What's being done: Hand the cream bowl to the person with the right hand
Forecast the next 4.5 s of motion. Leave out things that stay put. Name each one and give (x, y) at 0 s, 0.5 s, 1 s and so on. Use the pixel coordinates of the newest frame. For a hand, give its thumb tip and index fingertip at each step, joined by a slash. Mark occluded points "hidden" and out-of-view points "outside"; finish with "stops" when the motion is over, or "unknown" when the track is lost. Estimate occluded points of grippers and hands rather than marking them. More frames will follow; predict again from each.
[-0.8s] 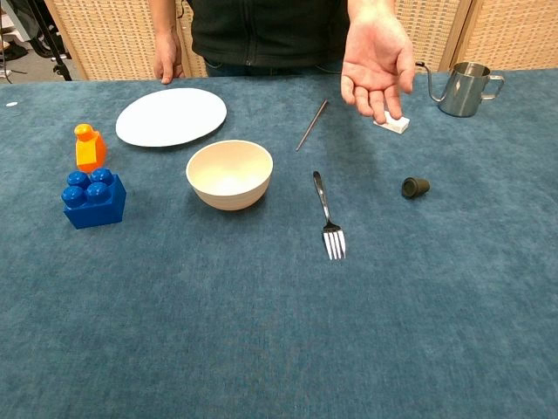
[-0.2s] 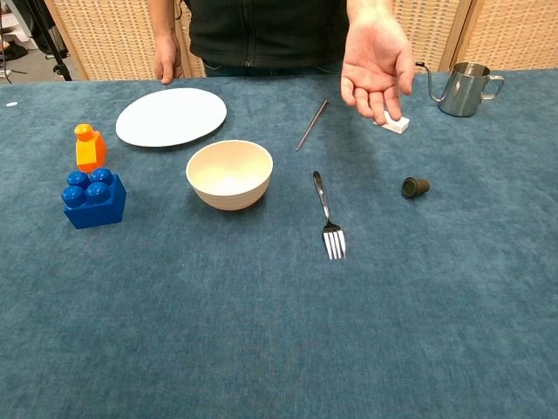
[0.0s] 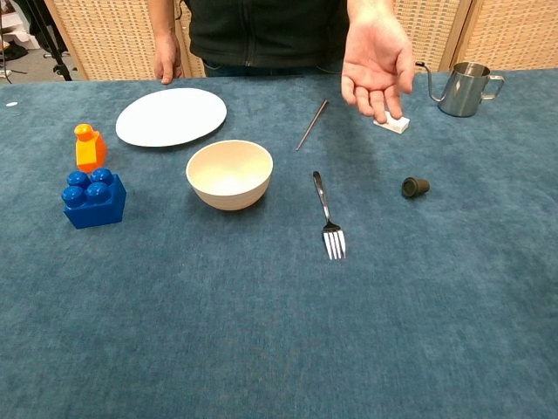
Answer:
cream bowl: (229, 175) (229, 175) (229, 175) (229, 175) (229, 175) (231, 161) (293, 72) (358, 33) (368, 48) (372, 47)
white and black robot hand: outside (454, 224)/(390, 127) (337, 215)/(287, 143) (263, 212)/(228, 164) (253, 209)/(236, 186) (243, 184)/(239, 171) (302, 90)/(300, 75) (366, 53)/(363, 38) (387, 110)/(353, 40) (482, 86)/(499, 8)
human hand on the right: (407, 92)/(398, 117) (407, 89)/(398, 113) (408, 90)/(398, 115) (406, 91)/(397, 117) (403, 93)/(394, 119) (403, 94)/(394, 120) (408, 92)/(398, 117) (410, 83)/(400, 111) (408, 85)/(393, 100) (412, 81)/(396, 94)

